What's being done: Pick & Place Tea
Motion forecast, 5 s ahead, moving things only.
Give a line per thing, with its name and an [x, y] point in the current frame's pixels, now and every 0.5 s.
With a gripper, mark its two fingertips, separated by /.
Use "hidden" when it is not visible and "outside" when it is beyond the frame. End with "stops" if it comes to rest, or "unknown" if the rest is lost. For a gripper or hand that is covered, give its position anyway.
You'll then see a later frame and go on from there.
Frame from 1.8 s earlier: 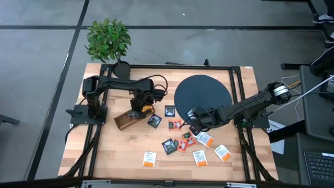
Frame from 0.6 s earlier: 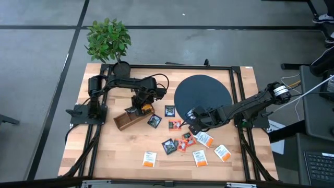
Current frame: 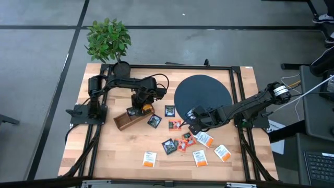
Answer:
robot's left gripper: [132, 107]/[133, 109] [135, 101]/[136, 104] [156, 110]/[156, 112] [162, 127]/[163, 128] [158, 137]/[158, 138] [164, 142]/[164, 143] stops
robot's right gripper: [193, 122]/[195, 120] [193, 122]/[195, 120] [191, 128]/[192, 126] [186, 138]/[187, 136] [181, 147]/[183, 147] [178, 149]/[180, 149] [178, 150]/[181, 150] [177, 152]/[179, 152] [175, 150]/[177, 150] [174, 148]/[176, 148] [174, 148]/[174, 148]

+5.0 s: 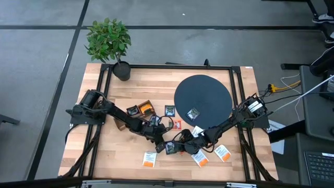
dark purple tea packet: [171, 148] [167, 136] [163, 124] [159, 111] [155, 95] [153, 91] [153, 92] [153, 94] [156, 103] [153, 114] [143, 122]
robot's left gripper: [165, 144]/[165, 144] [159, 140]/[159, 140] [152, 127]/[152, 127] [143, 112]/[143, 111] [148, 101]/[147, 99] [149, 96]/[149, 94] [151, 94]/[151, 93] [152, 96]/[152, 96] [153, 104]/[153, 104] [152, 116]/[152, 116] [140, 120]/[140, 120]
robot's right gripper: [174, 148]/[174, 148] [172, 148]/[172, 148] [166, 135]/[166, 135] [164, 112]/[164, 112] [158, 97]/[158, 97] [157, 95]/[157, 95] [156, 95]/[156, 95] [155, 98]/[155, 97] [154, 106]/[155, 106] [165, 106]/[166, 105] [168, 113]/[170, 111]

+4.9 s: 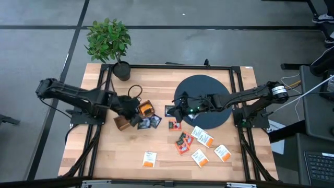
dark purple tea packet: [144, 123] [140, 118] [136, 113] [133, 113] stops
robot's left gripper: [143, 122]/[143, 122] [134, 115]/[134, 115] [134, 110]/[134, 110] [133, 110]/[133, 110] [133, 111]/[133, 111] [134, 110]/[134, 110] [133, 109]/[133, 110] [133, 107]/[133, 110] [144, 102]/[145, 104] [166, 108]/[166, 109] [168, 118]/[169, 119]
robot's right gripper: [167, 112]/[169, 111] [169, 114]/[171, 112] [171, 114]/[172, 112] [174, 115]/[175, 113] [174, 115]/[175, 112] [174, 114]/[175, 111] [174, 114]/[175, 111] [174, 114]/[175, 111] [175, 114]/[177, 112] [178, 119]/[180, 117] [183, 124]/[185, 123]

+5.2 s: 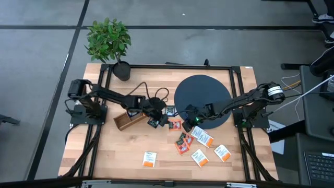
red-orange tea packet: [175, 125] [175, 125] [175, 125] [175, 125] [175, 125] [175, 125] [175, 125] [175, 125] [174, 124] [173, 124] [166, 121]
robot's right gripper: [183, 125]/[185, 124] [182, 127]/[184, 126] [182, 127]/[184, 125] [182, 127]/[184, 126] [182, 127]/[183, 125] [181, 126]/[183, 124] [181, 126]/[183, 124] [180, 126]/[182, 125] [178, 125]/[180, 124] [176, 125]/[178, 124] [176, 126]/[178, 125]

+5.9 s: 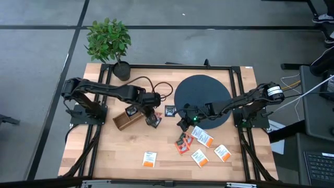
red-orange tea packet: [156, 117] [148, 110] [145, 109] [146, 109] [148, 107] [148, 107] [148, 107] [148, 106] [147, 106] stops
robot's left gripper: [153, 114]/[153, 114] [142, 101]/[142, 101] [139, 104]/[139, 104] [143, 105]/[143, 105] [145, 105]/[145, 105] [145, 103]/[146, 105] [146, 101]/[147, 104] [148, 102]/[148, 102] [146, 104]/[146, 104] [146, 104]/[146, 104] [146, 101]/[147, 104]

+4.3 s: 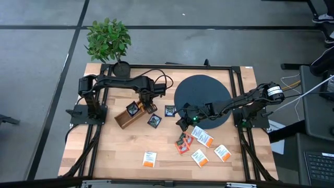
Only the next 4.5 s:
robot's left gripper: [146, 104]/[146, 104] [146, 102]/[147, 103] [149, 99]/[150, 101] [159, 111]/[159, 114] [146, 140]/[146, 142] [141, 147]/[140, 150] [142, 151]/[141, 154] [144, 152]/[143, 155] [145, 152]/[145, 155] [145, 155]/[144, 157]
robot's right gripper: [176, 124]/[178, 122] [176, 124]/[177, 122] [176, 124]/[177, 122] [176, 130]/[178, 128] [172, 135]/[173, 132] [165, 157]/[165, 154] [154, 171]/[155, 168] [155, 171]/[156, 168] [152, 163]/[153, 161] [155, 158]/[156, 155]

